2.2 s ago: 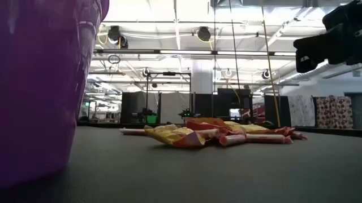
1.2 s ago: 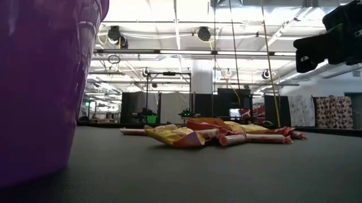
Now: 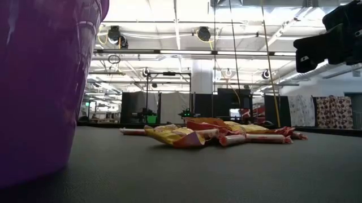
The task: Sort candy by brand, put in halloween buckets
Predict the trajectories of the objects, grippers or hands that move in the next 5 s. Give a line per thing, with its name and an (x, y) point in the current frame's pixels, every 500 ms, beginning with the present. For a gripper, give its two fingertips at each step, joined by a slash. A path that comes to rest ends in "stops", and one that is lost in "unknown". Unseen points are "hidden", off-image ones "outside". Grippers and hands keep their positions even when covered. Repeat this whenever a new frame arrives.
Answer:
right gripper: (294, 45)/(294, 42) (294, 45)/(294, 42) (294, 45)/(294, 42) (294, 45)/(294, 42) (294, 45)/(294, 42) (294, 43)/(294, 40) (293, 27)/(293, 25) outside (250, 38)/(249, 36) (250, 41)/(249, 38) (250, 49)/(250, 46)

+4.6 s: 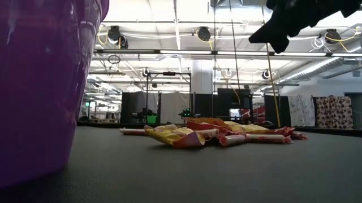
yellow candy packet: (248, 129) (248, 129) (248, 129) (248, 129) (248, 129) (248, 129) (247, 129) (243, 123) (233, 79) (231, 47) (236, 36)
left gripper: outside outside outside (135, 28)/(137, 25) (135, 28)/(137, 26) (135, 29)/(137, 26) (135, 29)/(136, 26) (136, 29)/(137, 26) (137, 30)/(139, 28) (140, 29)/(141, 26) (143, 25)/(145, 22)
right gripper: (250, 42)/(249, 39) (251, 51)/(250, 47) (257, 75)/(256, 72) (261, 98)/(259, 95) (255, 113)/(252, 110) (257, 125)/(251, 121) (259, 128)/(253, 125) (253, 114)/(250, 112) (243, 65)/(242, 62) (240, 31)/(238, 28) (241, 20)/(240, 17)

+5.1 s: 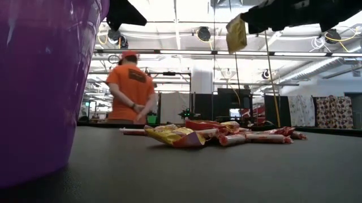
yellow candy packet: (236, 34) (234, 33) hidden hidden hidden (352, 14) hidden hidden hidden hidden hidden
left gripper: (144, 24)/(146, 21) (145, 26)/(146, 23) (145, 25)/(147, 23) (146, 25)/(147, 22) (146, 24)/(148, 21) (146, 25)/(148, 22) (146, 25)/(148, 22) (146, 25)/(148, 22) (149, 21)/(151, 16) (152, 23)/(154, 17) (154, 53)/(156, 49)

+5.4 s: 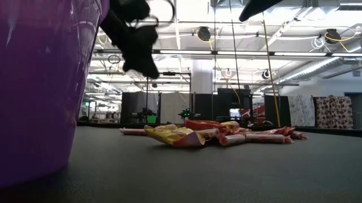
yellow candy packet: (166, 129) (166, 129) (166, 129) (168, 129) (168, 129) (166, 129) (166, 129) (166, 129) (170, 129) (169, 97) (169, 66)
left gripper: (155, 77)/(158, 75) (154, 98)/(159, 95) (153, 118)/(161, 116) (149, 130)/(157, 128) (154, 127)/(157, 126) (158, 111)/(159, 109) (153, 98)/(156, 96) (149, 129)/(157, 126) (153, 131)/(157, 130) (155, 101)/(158, 99) (157, 70)/(159, 68)
right gripper: (242, 21)/(239, 19) (240, 24)/(237, 22) (238, 28)/(235, 25) (238, 27)/(235, 25) (238, 27)/(235, 25) (236, 28)/(234, 26) (231, 34)/(228, 32) (233, 39)/(230, 37) (233, 40)/(231, 37) (232, 39)/(230, 37) (231, 38)/(228, 36)

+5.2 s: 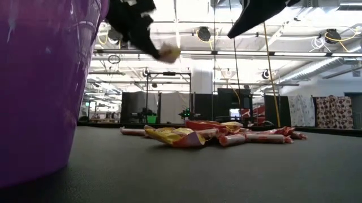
yellow candy packet: (169, 54) (170, 8) (171, 3) (172, 8) (175, 12) (175, 13) (177, 12) (188, 17) (197, 21) hidden hidden
left gripper: (158, 58)/(159, 55) (158, 14)/(160, 11) (161, 9)/(163, 5) (160, 13)/(162, 10) (163, 16)/(165, 13) (164, 16)/(165, 12) (163, 16)/(165, 13) (159, 17)/(161, 13) (154, 19)/(156, 16) (149, 28)/(151, 24) (149, 30)/(151, 26)
right gripper: (230, 38)/(228, 36) (218, 29)/(216, 26) (197, 4)/(195, 1) (194, 5)/(192, 1) (188, 3)/(185, 0) (190, 6)/(187, 2) (192, 7)/(189, 4) (201, 14)/(199, 10) (208, 19)/(207, 15) outside outside

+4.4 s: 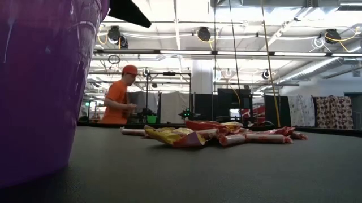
yellow candy packet: hidden hidden (218, 11) (232, 52) (243, 50) (247, 35) (358, 8) hidden hidden hidden hidden
left gripper: (149, 27)/(151, 24) (149, 29)/(151, 26) (150, 30)/(152, 27) (152, 27)/(154, 23) (152, 27)/(154, 24) (152, 27)/(154, 24) (153, 25)/(155, 22) (153, 25)/(155, 22) (160, 12)/(163, 8) (161, 12)/(165, 7) (158, 26)/(160, 22)
right gripper: outside outside outside (245, 48)/(243, 44) (254, 47)/(252, 43) (266, 29)/(264, 26) outside outside outside outside outside

